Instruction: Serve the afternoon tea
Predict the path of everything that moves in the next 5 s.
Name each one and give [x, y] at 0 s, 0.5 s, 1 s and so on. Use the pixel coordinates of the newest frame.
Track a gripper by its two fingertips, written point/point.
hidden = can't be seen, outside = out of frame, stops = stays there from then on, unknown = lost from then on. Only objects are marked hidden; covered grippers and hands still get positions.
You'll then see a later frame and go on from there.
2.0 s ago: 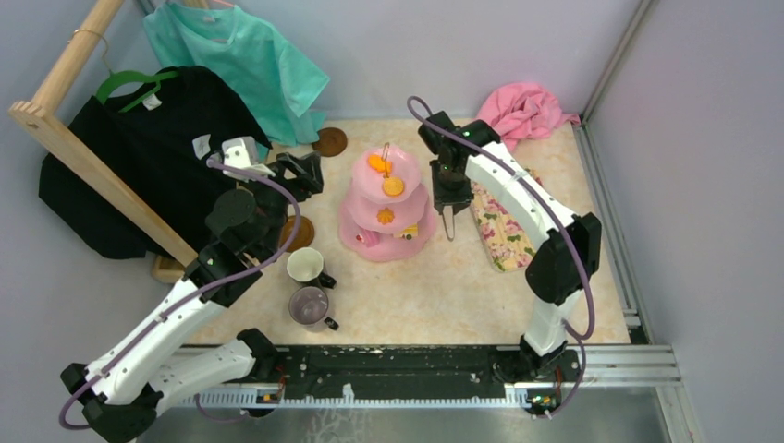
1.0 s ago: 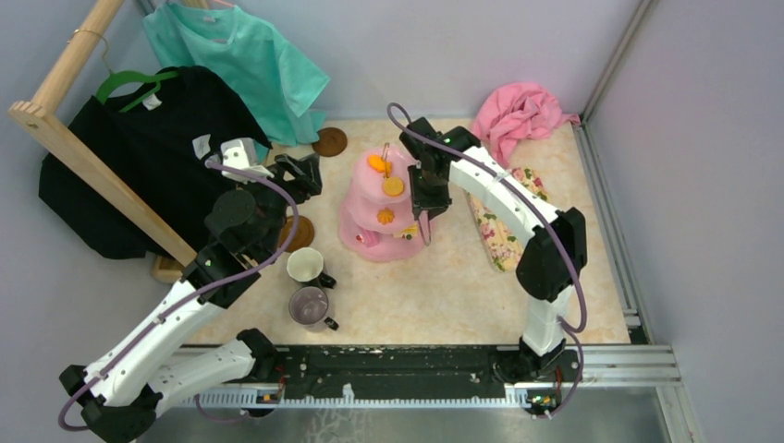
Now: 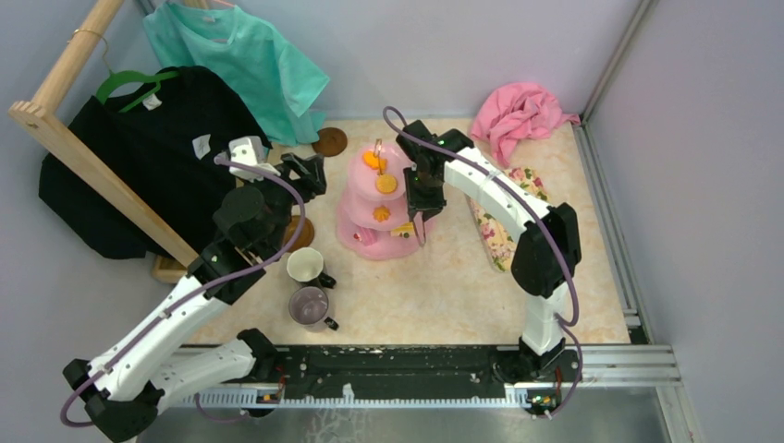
metal serving tongs: [419, 225] [419, 225] [420, 224] [420, 223] [420, 223] [423, 222] [428, 220] [435, 220] [463, 225] [496, 232] [513, 241]
left gripper: [320, 157]/[325, 190] [321, 157]/[325, 190] [324, 157]/[327, 189] [326, 157]/[329, 188] [327, 156]/[330, 187] [328, 155]/[332, 186] [331, 154]/[335, 185] [337, 153]/[339, 184] [332, 160]/[331, 184] [327, 170]/[320, 187] [334, 186]/[322, 200]
right gripper: [410, 219]/[428, 218] [410, 220]/[428, 219] [411, 220]/[428, 219] [412, 219]/[429, 219] [412, 219]/[429, 219] [414, 218]/[431, 218] [419, 218]/[436, 218] [427, 218]/[444, 218] [455, 221]/[472, 222] [489, 227]/[504, 229] [506, 238]/[522, 243]

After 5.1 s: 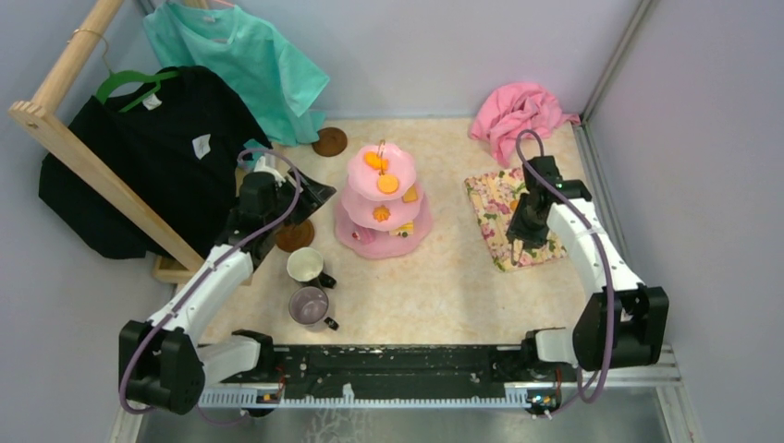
metal serving tongs: [517, 242] [514, 241] [512, 231] [513, 223] [513, 219] [515, 216] [516, 215] [506, 221] [469, 243] [415, 271] [370, 262]
left gripper: [336, 190]/[322, 203] [332, 190]/[319, 204] [326, 188]/[315, 203] [322, 186]/[313, 201] [322, 186]/[311, 201] [321, 186]/[310, 201] [320, 185]/[309, 200] [317, 184]/[306, 199] [310, 183]/[301, 198] [303, 180]/[295, 197] [295, 175]/[287, 194]
right gripper: [510, 240]/[526, 246] [506, 239]/[523, 246] [504, 227]/[520, 236] [505, 219]/[521, 226] [505, 215]/[521, 222] [508, 211]/[524, 217] [509, 209]/[525, 216] [499, 212]/[515, 219] [462, 233]/[478, 236] [405, 264]/[424, 262] [361, 255]/[379, 254]

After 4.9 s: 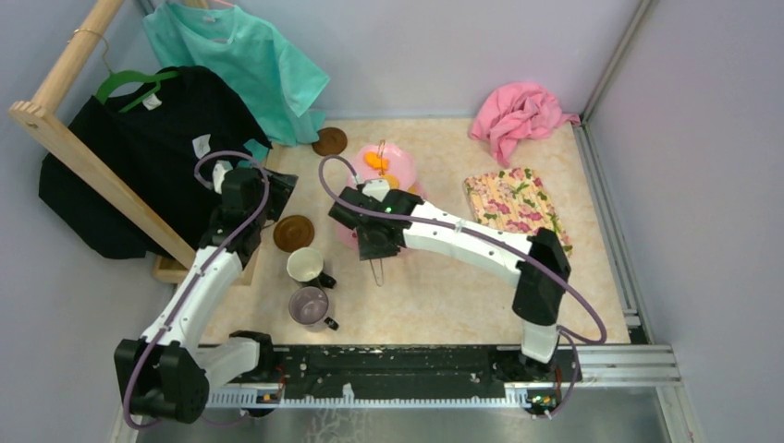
metal serving tongs: [376, 264] [354, 254] [335, 244] [336, 241] [338, 236] stops
left gripper: [298, 176]/[289, 196] [288, 171]/[282, 189] [277, 163]/[276, 180] [272, 156]/[272, 173] stops
right gripper: [366, 258]/[385, 257] [345, 246]/[363, 247] [327, 235]/[345, 238] [328, 232]/[346, 236] [332, 225]/[349, 231] stops

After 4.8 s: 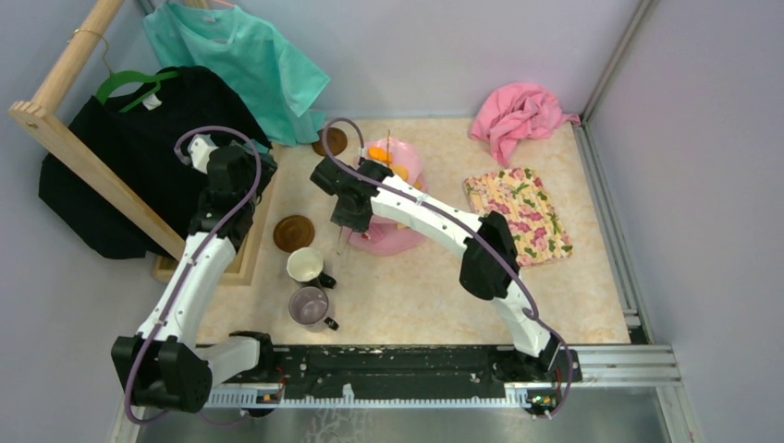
metal serving tongs: [343, 235] [345, 237] [346, 237] [347, 237] [352, 244] [382, 265] [439, 276] [484, 254] [505, 237] stops
right gripper: [337, 224]/[354, 230] [338, 226]/[355, 233] [338, 226]/[355, 232] [340, 226]/[357, 232] [344, 235]/[361, 239] [375, 258]/[392, 260] [433, 269]/[450, 273] [477, 242]/[495, 251] [494, 221]/[518, 231] [483, 210]/[514, 220] [472, 202]/[498, 208]

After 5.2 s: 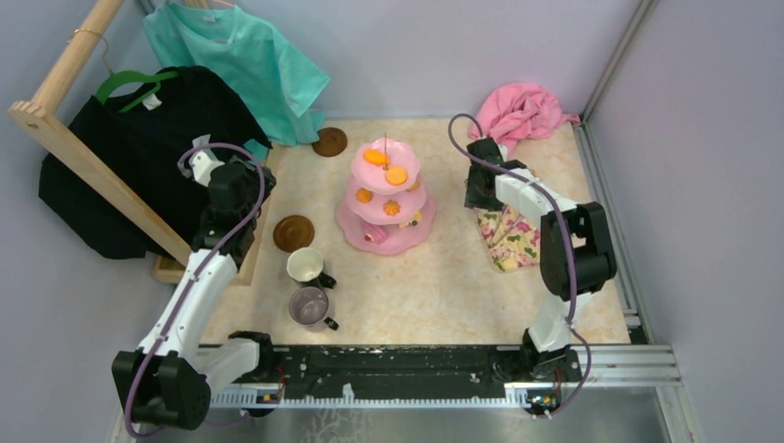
metal serving tongs: [502, 234] [502, 234] [509, 231] [523, 218] [527, 200] [532, 193] stops
floral tray: [518, 218] [518, 219] [533, 225] [550, 213] [548, 186] stops
left gripper: [270, 169]/[273, 186] [270, 178]/[273, 196] [268, 186]/[272, 204] [269, 195]/[273, 213] [274, 197]/[276, 214] [277, 198]/[279, 215] [278, 190]/[279, 207] [297, 145]/[307, 152] [310, 133]/[319, 135] [317, 134]/[328, 132] [320, 144]/[333, 137]
right gripper: [467, 206]/[494, 210] [471, 215]/[488, 217] [486, 209]/[497, 213] [508, 188]/[519, 192] [504, 172]/[516, 175] [486, 172]/[508, 175] [482, 169]/[504, 173] [484, 168]/[505, 175] [471, 172]/[494, 181] [467, 168]/[490, 178] [466, 166]/[489, 175]

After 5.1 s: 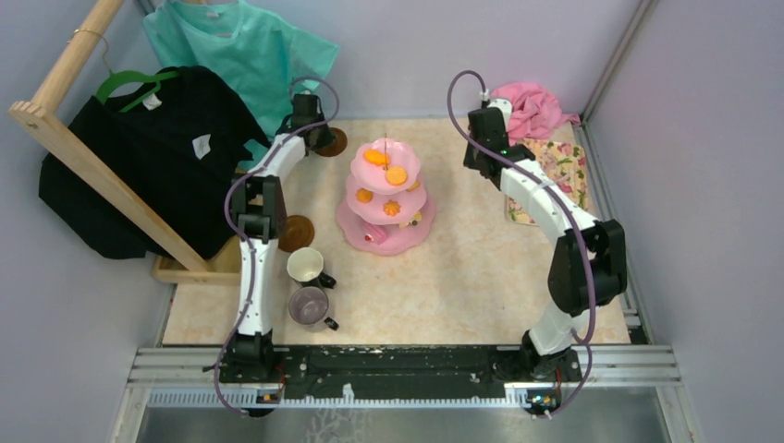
pink three-tier cake stand: [386, 199] [386, 199] [386, 199] [386, 199] [386, 199] [386, 199] [386, 199] [382, 199] [381, 199] [394, 194] [399, 189]
brown wooden coaster: [330, 142] [330, 146] [327, 156] [322, 176] [325, 195] [323, 206] [321, 213] [320, 214] [318, 217] [320, 220] [324, 225]
small orange pastry: [364, 195] [364, 195] [364, 195] [364, 195] [364, 195] [364, 195] [364, 195] [360, 195] [360, 195] [373, 188] [378, 184]
left gripper: [321, 146]/[333, 138] [318, 150]/[332, 143] [316, 161]/[330, 154] [311, 181]/[326, 172] [312, 199]/[325, 192] [311, 210]/[323, 203] [309, 215]/[321, 209] [307, 217]/[320, 210] [306, 219]/[318, 213] [309, 222]/[321, 217] [317, 225]/[330, 221]
right gripper: [466, 165]/[489, 175] [463, 163]/[486, 173] [462, 164]/[485, 173] [456, 168]/[479, 175] [441, 197]/[464, 205] [433, 205]/[451, 211] [430, 212]/[443, 217] [423, 212]/[436, 217] [423, 212]/[431, 217] [434, 207]/[442, 212] [439, 202]/[447, 208]

